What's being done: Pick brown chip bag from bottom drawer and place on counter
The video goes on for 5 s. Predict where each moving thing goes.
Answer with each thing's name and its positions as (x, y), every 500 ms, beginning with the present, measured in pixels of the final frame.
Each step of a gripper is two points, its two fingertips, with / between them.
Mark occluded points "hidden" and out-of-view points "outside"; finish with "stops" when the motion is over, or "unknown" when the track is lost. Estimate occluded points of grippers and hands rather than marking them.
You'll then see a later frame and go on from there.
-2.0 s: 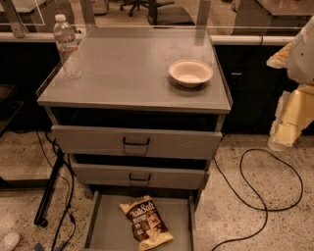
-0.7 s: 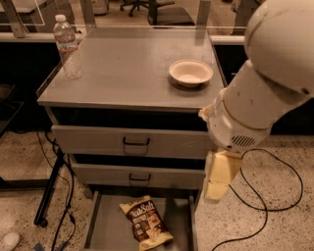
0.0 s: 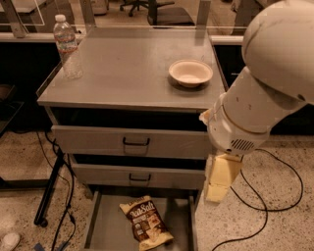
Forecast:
robot gripper with yellow fingers: (211, 202)/(201, 118) (197, 230)/(194, 149) (190, 237)/(189, 156) (180, 249)/(180, 174) (175, 249)/(175, 181) (167, 249)/(169, 186) (149, 249)/(152, 197) (142, 249)/(145, 201) (141, 249)/(146, 202) (145, 249)/(151, 205) (143, 249)/(151, 206)

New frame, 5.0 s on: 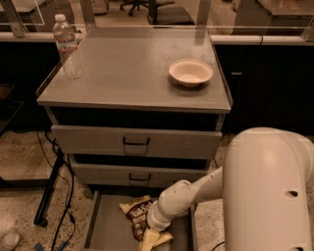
robot gripper with yellow fingers: (143, 249)/(151, 206) (142, 249)/(150, 205) (142, 248)/(151, 205) (145, 247)/(154, 205) (149, 246)/(158, 206) (150, 245)/(159, 206) (150, 243)/(160, 206) (148, 243)/(159, 207) (147, 244)/(158, 208) (148, 243)/(157, 211) (148, 239)/(155, 217)

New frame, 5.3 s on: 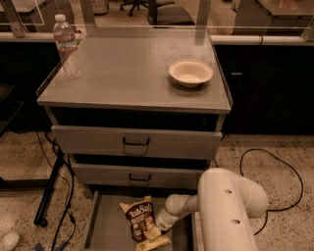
brown chip bag: (145, 223) (145, 222) (145, 222) (149, 224) (148, 226) (149, 230) (148, 231) (144, 221) (144, 216) (148, 214) (156, 214)
robot gripper with yellow fingers: (149, 237)/(154, 221) (149, 232)/(152, 226) (149, 232)/(152, 226) (150, 231)/(152, 225) (148, 231)/(150, 225) (149, 235)/(151, 230) (148, 237)/(150, 231) (144, 227)/(146, 222) (144, 223)/(146, 218) (147, 222)/(149, 216) (156, 223)/(157, 217)

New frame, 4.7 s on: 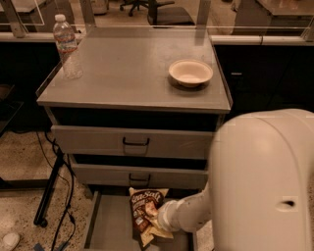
brown chip bag: (149, 214) (156, 214) (152, 215) (144, 214) (138, 213) (133, 210) (124, 203) (123, 197) (115, 195) (109, 188) (102, 181)
robot gripper with yellow fingers: (148, 221)/(150, 216) (156, 224)/(157, 218) (152, 226)/(154, 220) (146, 227)/(147, 221) (140, 225)/(142, 219) (135, 223)/(136, 217) (128, 218)/(129, 211) (127, 211)/(129, 205) (120, 209)/(122, 203) (114, 203)/(115, 196) (107, 196)/(109, 189)

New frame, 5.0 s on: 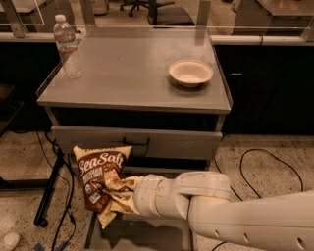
brown chip bag: (102, 181) (95, 170) (81, 153) (79, 148) (77, 136) (74, 125) (78, 113) (94, 85) (99, 70) (103, 63) (106, 56)
robot gripper with yellow fingers: (107, 196)/(109, 189) (101, 186)/(103, 179) (90, 170)/(92, 163) (88, 166)/(90, 159) (87, 153)/(88, 147) (85, 141)/(86, 134) (88, 129)/(90, 122) (104, 98)/(106, 92) (109, 83)/(110, 76) (113, 76)/(114, 69) (117, 68)/(118, 62)

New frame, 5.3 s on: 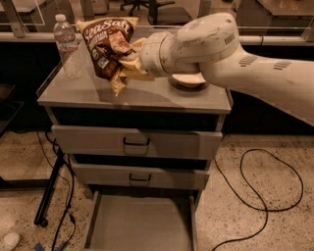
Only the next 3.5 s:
brown chip bag: (109, 51) (117, 51) (123, 55) (125, 63) (124, 68) (123, 68) (123, 69) (124, 71)
robot gripper with yellow fingers: (120, 63)/(121, 57) (127, 61)/(128, 55) (132, 64)/(133, 58) (133, 71)/(134, 65) (131, 76)/(133, 70) (130, 76)/(132, 70) (128, 80)/(136, 66) (126, 83)/(139, 61)

